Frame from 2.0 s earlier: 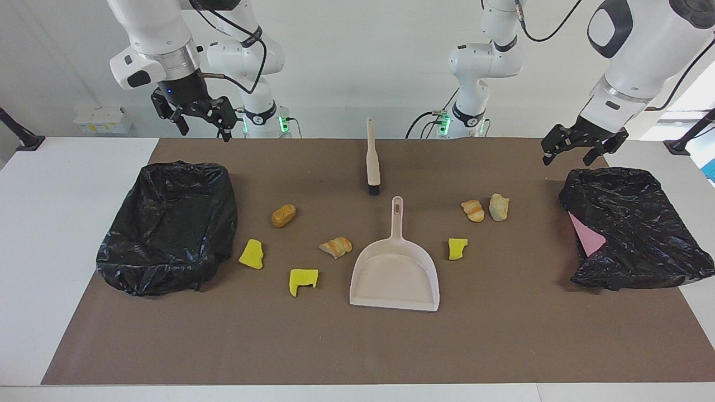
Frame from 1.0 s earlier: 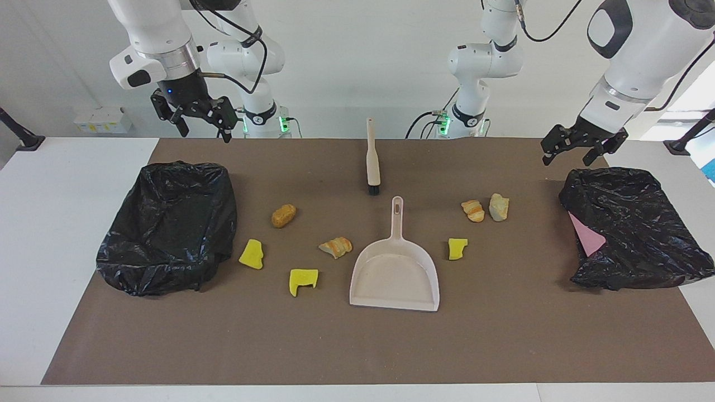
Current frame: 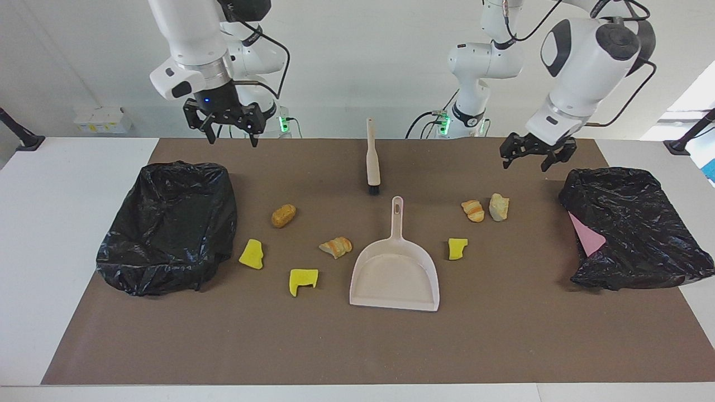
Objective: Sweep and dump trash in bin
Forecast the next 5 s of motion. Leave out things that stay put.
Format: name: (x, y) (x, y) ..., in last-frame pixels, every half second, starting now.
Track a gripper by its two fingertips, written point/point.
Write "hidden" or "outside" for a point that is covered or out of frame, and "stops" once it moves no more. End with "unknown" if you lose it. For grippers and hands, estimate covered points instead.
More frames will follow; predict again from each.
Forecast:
beige hand brush: (372, 160) (372, 160) (372, 160) (372, 160) (372, 160) (372, 160) hidden (419, 171) (441, 177) (479, 182) (510, 174)
robot's left gripper: (508, 167)/(543, 169) (440, 172)/(472, 175) (392, 166)/(420, 169) (357, 145)/(383, 147) (358, 136)/(381, 138) (366, 140)/(373, 140) (373, 143)/(380, 144) (399, 150)/(406, 149) (429, 153)/(437, 152) (461, 155)/(468, 153) (487, 158)/(493, 153)
robot's right gripper: (213, 141)/(252, 145) (271, 153)/(309, 154) (326, 178)/(362, 180) (350, 197)/(384, 197) (372, 213)/(403, 213) (385, 219)/(412, 217) (386, 222)/(405, 221) (390, 221)/(401, 222) (391, 220)/(402, 221) (387, 219)/(397, 217) (367, 232)/(375, 226)

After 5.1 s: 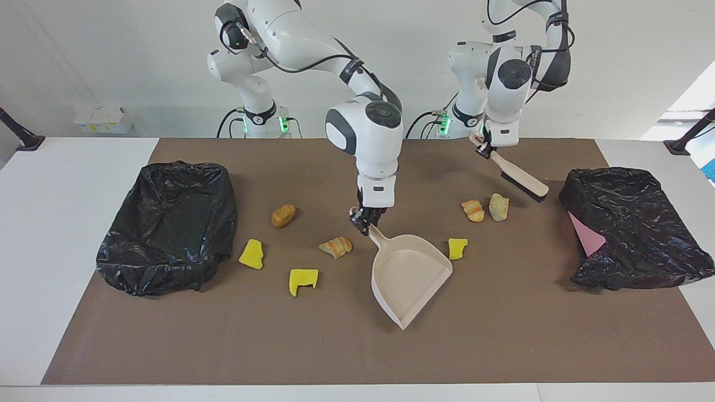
beige dustpan: (407, 271) (398, 260) (398, 250) (398, 245) (398, 245) (397, 245) (379, 246) (329, 234) (238, 219) (162, 199) (137, 194)
beige hand brush: (514, 172) (485, 179) (474, 195) (451, 209) (421, 218) (423, 221) (449, 209) (425, 190) (394, 172) (390, 168) (390, 168)
small golden bread piece: (473, 210) (473, 210) (463, 216) (437, 225) (402, 235) (390, 240) (375, 240) (323, 228) (238, 215) (163, 197) (138, 191)
pale bread chunk: (498, 207) (494, 210) (477, 225) (445, 240) (406, 253) (398, 258) (382, 258) (329, 248) (245, 232) (169, 210) (147, 203)
small yellow sponge piece: (457, 248) (457, 248) (452, 250) (438, 258) (421, 267) (416, 272) (401, 273) (351, 262) (265, 244) (188, 218) (166, 212)
robot's left gripper: (485, 157)/(490, 152) (461, 164)/(466, 160) (450, 179)/(456, 176) (441, 187)/(448, 186) (404, 194)/(411, 194) (410, 195)/(417, 195) (434, 181)/(442, 180) (414, 163)/(421, 163) (380, 149)/(387, 148) (378, 153)/(396, 150) (409, 159)/(436, 156)
robot's right gripper: (364, 234)/(372, 228) (352, 240)/(356, 231) (353, 237)/(354, 228) (353, 235)/(354, 226) (352, 235)/(354, 226) (351, 236)/(352, 226) (336, 237)/(337, 227) (277, 227)/(279, 216) (182, 215)/(185, 204) (90, 196)/(94, 186) (66, 184)/(69, 174)

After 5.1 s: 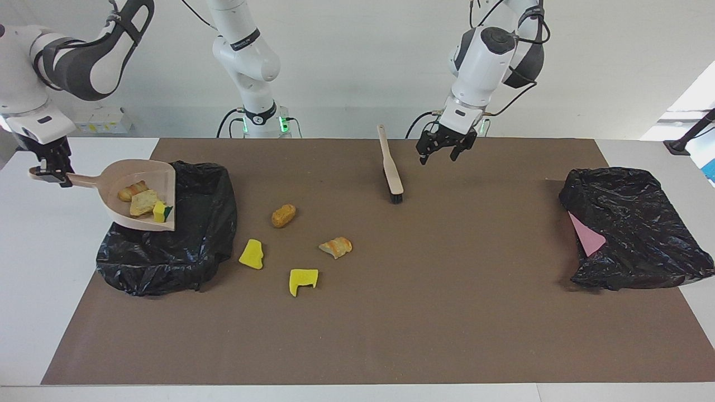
beige dustpan: (132, 193) (133, 189) (122, 174) (125, 169) (178, 188) (247, 224) (324, 262) (375, 277) (409, 284) stops
small golden bread piece: (133, 190) (154, 189) (180, 192) (184, 202) hidden (184, 202) stops
pale bread chunk: (143, 202) (165, 202) (185, 195) (190, 185) hidden (190, 185) stops
small yellow sponge piece: (162, 211) (182, 211) (196, 212) (194, 216) hidden (194, 216) stops
robot's left gripper: (422, 163)/(450, 159) (455, 169)/(487, 165) (468, 167)/(501, 162) (472, 165)/(506, 160) (513, 167)/(547, 163) (550, 156)/(587, 155) (553, 147)/(591, 148) (553, 144)/(592, 147) (552, 143)/(593, 147) (544, 150)/(583, 155) (515, 172)/(553, 177)
robot's right gripper: (67, 185)/(69, 175) (77, 184)/(77, 174) (62, 153)/(63, 143) (61, 140)/(62, 129) (126, 148)/(131, 139) (198, 176)/(208, 169) (293, 209)/(305, 205) (368, 227)/(380, 225) (396, 233)/(407, 233) (400, 231)/(411, 231) (386, 217)/(412, 217)

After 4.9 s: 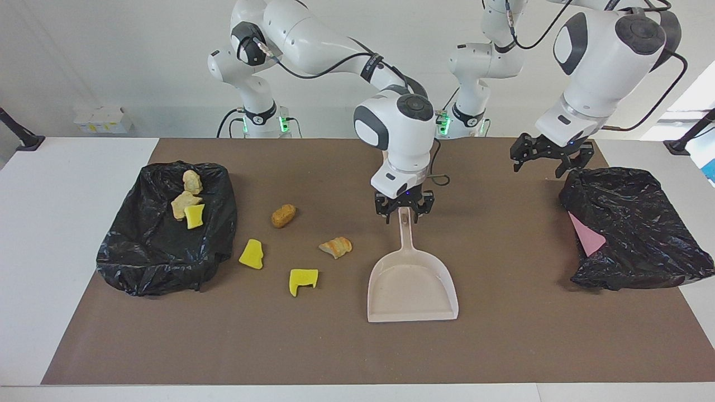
beige dustpan: (411, 280) (411, 280) (411, 280) (411, 280) (412, 280) (424, 276) (463, 264) (484, 253) (479, 247) (444, 242) (421, 234)
beige hand brush: (390, 168) (390, 168) (390, 168) (390, 168) (390, 168) (390, 168) (387, 168) (335, 171) (273, 199) (239, 223) (243, 242)
robot's left gripper: (519, 169)/(557, 174) (481, 200)/(517, 203) (431, 226)/(465, 228) (394, 234)/(426, 235) (398, 237)/(410, 237) (412, 231)/(422, 231) (460, 213)/(472, 215) (500, 204)/(511, 209) (513, 206)/(522, 214) (483, 215)/(489, 223) (456, 209)/(460, 218)
robot's right gripper: (389, 223)/(413, 223) (373, 168)/(405, 167) (370, 146)/(398, 144) (374, 142)/(399, 138) (375, 143)/(394, 141) (380, 144)/(389, 143) (380, 144)/(387, 143) (335, 141)/(343, 142) (278, 167)/(286, 169) (240, 189)/(249, 191) (241, 206)/(250, 207)

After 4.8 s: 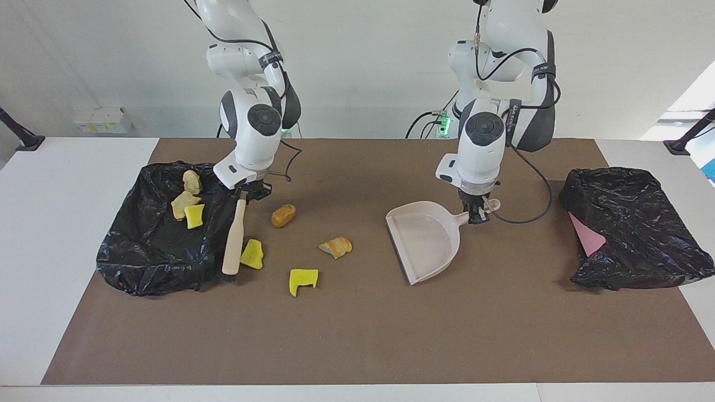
beige dustpan: (430, 237) (410, 230) (397, 227) (394, 227) (394, 227) (394, 227) (393, 227) (389, 227) (387, 223) (385, 221) (377, 214)
beige hand brush: (235, 236) (253, 251) (292, 257) (334, 231) (355, 205) (344, 223) (334, 241) (348, 227) (355, 216) (301, 202) (266, 200)
yellow sponge wedge: (251, 255) (268, 260) (305, 262) (350, 237) (373, 218) (373, 218) (372, 217) (369, 215) (368, 210) (366, 209) (357, 202)
notched yellow sponge piece: (303, 280) (303, 280) (320, 285) (343, 276) (359, 248) (364, 249) (367, 244) (371, 237) (379, 232) (378, 230) (367, 223)
striped croissant piece: (336, 247) (336, 247) (336, 247) (367, 232) (391, 220) (392, 219) (391, 218) (388, 217) (386, 214) (384, 212) (376, 206)
robot's left gripper: (467, 213)/(472, 222) (446, 207)/(450, 215) (432, 203)/(436, 210) (428, 201)/(433, 208) (428, 201)/(433, 208) (427, 201)/(433, 208) (427, 201)/(432, 208) (425, 202)/(429, 209) (422, 200)/(426, 208) (422, 200)/(425, 208) (411, 195)/(414, 203)
robot's right gripper: (237, 201)/(246, 202) (254, 213)/(263, 214) (287, 218)/(295, 219) (322, 197)/(330, 196) (341, 171)/(348, 170) (327, 188)/(336, 187) (319, 209)/(327, 206) (330, 193)/(338, 190) (339, 181)/(347, 179) (287, 163)/(296, 162) (264, 163)/(272, 164)

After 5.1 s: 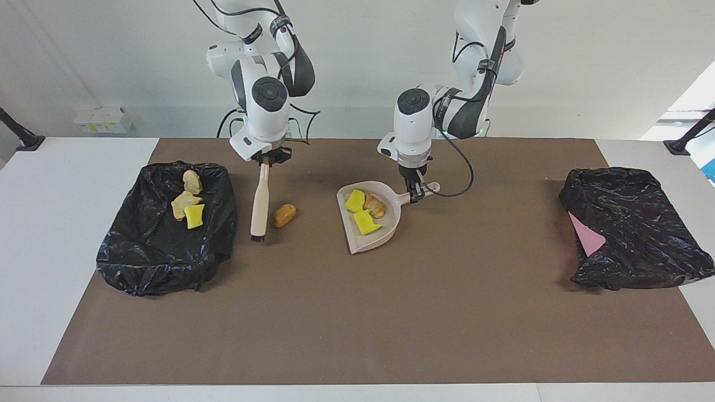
beige dustpan: (375, 213) (373, 208) (371, 204) (369, 207) (385, 221) (415, 227) (454, 226) (512, 217) (575, 208) (628, 202) (654, 210)
beige hand brush: (261, 200) (286, 194) (322, 190) (344, 186) (355, 175) (361, 157) (369, 152) (378, 157) stops
yellow sponge wedge: (355, 201) (353, 197) (352, 193) (357, 192) (371, 205) (398, 209) (437, 207) (492, 197) (554, 187) (608, 184) (631, 191)
notched yellow sponge piece: (365, 222) (365, 218) (366, 214) (377, 217) (391, 229) (423, 236) (465, 236) (523, 228) (586, 219) (637, 214) (664, 220)
striped croissant piece: (374, 205) (372, 201) (371, 196) (373, 197) (388, 209) (418, 216) (457, 214) (513, 205) (576, 196) (630, 192) (655, 197)
brown oval bread roll: (284, 214) (304, 211) (339, 209) (360, 212) (370, 224) (399, 231) (440, 230) (498, 221) (560, 210) (609, 205) (633, 214)
robot's left gripper: (410, 194)/(413, 202) (407, 187)/(410, 195) (404, 181)/(408, 188) (403, 188)/(406, 195) (420, 202)/(424, 209) (455, 210)/(459, 219) (492, 209)/(498, 218) (557, 202)/(563, 211) (627, 189)/(634, 198) (689, 188)/(695, 197) outside
robot's right gripper: (261, 164)/(270, 165) (273, 159)/(281, 159) (320, 156)/(327, 155) (338, 155)/(345, 154) (347, 142)/(356, 140) (351, 124)/(358, 124) (365, 125)/(373, 125) (374, 134)/(381, 133) (373, 136)/(382, 135) (360, 139)/(380, 140) (308, 140)/(338, 142)

